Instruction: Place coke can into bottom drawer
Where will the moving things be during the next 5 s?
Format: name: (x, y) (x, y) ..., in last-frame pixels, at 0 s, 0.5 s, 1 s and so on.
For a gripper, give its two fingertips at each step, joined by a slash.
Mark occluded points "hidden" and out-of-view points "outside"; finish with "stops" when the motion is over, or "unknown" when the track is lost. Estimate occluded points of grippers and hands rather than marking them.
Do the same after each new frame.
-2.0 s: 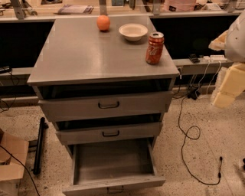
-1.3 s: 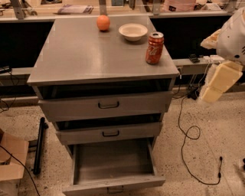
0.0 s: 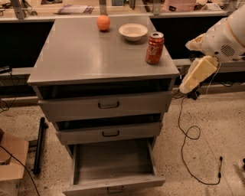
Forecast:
red coke can: (155, 48) (155, 48) (155, 48) (155, 48) (155, 48) (153, 48) (149, 48) (139, 49) (123, 53) (112, 63) (112, 78)
robot gripper with yellow fingers: (183, 90)/(186, 46) (167, 83)/(175, 47) (160, 74)/(171, 44) (156, 66)/(167, 39) (152, 59)/(161, 35) (145, 56)/(153, 35) (140, 52)/(145, 38) (131, 52)/(136, 38) (116, 60)/(118, 41) (105, 72)/(106, 50) (104, 86)/(104, 65)

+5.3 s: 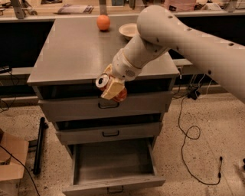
red coke can: (111, 88) (110, 96) (109, 113) (112, 131) (116, 139) (119, 142) (119, 148) (118, 155) (119, 158) (121, 160) (120, 163)
robot gripper with yellow fingers: (103, 96)/(103, 75) (101, 105)/(101, 84) (101, 121)/(100, 101) (103, 139)/(103, 119) (106, 146)/(108, 127) (110, 149)/(112, 130) (111, 154)/(112, 138) (110, 161)/(111, 145) (111, 164)/(112, 148) (113, 165)/(114, 150) (112, 168)/(113, 154)

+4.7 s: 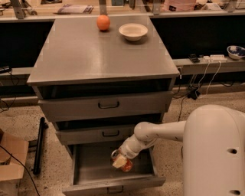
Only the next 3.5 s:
red coke can: (122, 161) (119, 164) (118, 166) (119, 167) (120, 168) (121, 170) (121, 171) (119, 171)
robot gripper with yellow fingers: (114, 166)/(115, 151) (111, 169)/(112, 155) (111, 170)/(112, 157) (113, 171)/(114, 158) (113, 172)/(115, 160) (114, 173)/(115, 161) (113, 176)/(116, 162) (112, 178)/(118, 160)

